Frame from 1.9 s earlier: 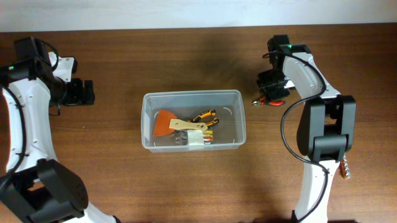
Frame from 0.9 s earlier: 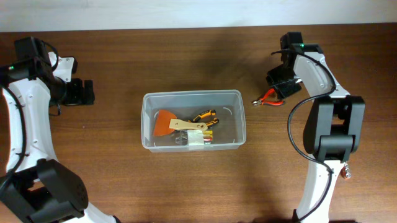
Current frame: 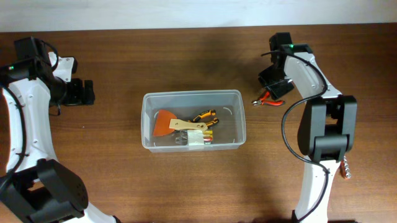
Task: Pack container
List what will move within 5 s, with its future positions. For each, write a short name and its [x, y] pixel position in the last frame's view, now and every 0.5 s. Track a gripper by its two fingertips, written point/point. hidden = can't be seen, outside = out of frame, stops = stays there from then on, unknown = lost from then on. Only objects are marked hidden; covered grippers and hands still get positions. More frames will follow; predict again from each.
red-handled cutting pliers: [269, 99] [268, 101] [268, 101] [268, 102] [269, 103] [273, 89] [267, 83] [252, 83] [235, 98] [219, 113] [212, 120]
robot's right gripper: [265, 88]/[273, 97] [265, 91]/[273, 101] [264, 93]/[272, 102] [267, 95]/[271, 100] [269, 97]/[270, 98] [271, 83]/[272, 84] [274, 65]/[275, 65] [235, 80]/[236, 80] [196, 100]/[198, 99] [197, 113]/[199, 111] [203, 125]/[204, 123]

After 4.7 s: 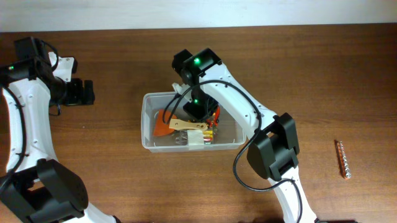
robot's right gripper: [202, 122]/[203, 120] [202, 124]/[203, 122] [199, 124]/[203, 119] [193, 118]/[211, 100] [225, 85]/[254, 70] [298, 106]/[334, 99] [345, 110]/[378, 111] [354, 123]/[387, 125] [338, 154]/[368, 155] [336, 153]/[366, 153] [330, 154]/[359, 154]

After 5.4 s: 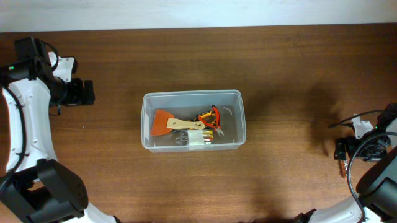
orange rail of metal sockets: [343, 159] [343, 159] [343, 159] [343, 159] [343, 159] [343, 159] [344, 159] [346, 156] [332, 118] [261, 91] [216, 107]
robot's right gripper: [335, 157]/[363, 159] [335, 157]/[363, 158] [333, 158]/[360, 159] [333, 158]/[361, 159] [330, 157]/[357, 156] [331, 157]/[356, 155] [338, 156]/[348, 156] [342, 155]/[346, 155] [328, 117]/[331, 116] [258, 75]/[260, 72] [204, 106]/[205, 102]

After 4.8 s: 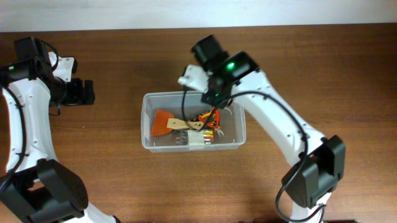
red-handled cutting pliers: [212, 120] [212, 121] [217, 125] [220, 128] stops
orange rail of metal sockets: [220, 101] [209, 116] [215, 129] [221, 134] stops
robot's right gripper: [215, 93]/[216, 90] [200, 114]/[200, 110] [201, 121]/[202, 113] [196, 79]/[213, 49] [312, 53]/[363, 40] [327, 101]/[375, 99] [288, 157]/[329, 139] [291, 155]/[333, 140] [298, 146]/[344, 133] [287, 135]/[330, 124] [280, 133]/[317, 125]

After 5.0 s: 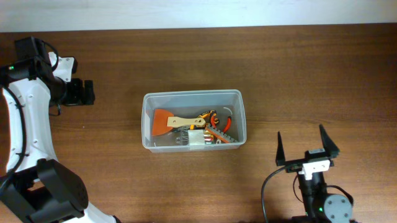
robot's left gripper: [61, 99]/[93, 97] [61, 99]/[93, 97] [61, 99]/[93, 97] [61, 99]/[93, 97] [61, 99]/[93, 97] [64, 91]/[100, 92] [99, 95]/[137, 103] [93, 126]/[131, 127] [88, 136]/[126, 135] [97, 141]/[132, 140] [99, 142]/[132, 141]
robot's right gripper: [280, 133]/[317, 125] [272, 140]/[305, 132] stops

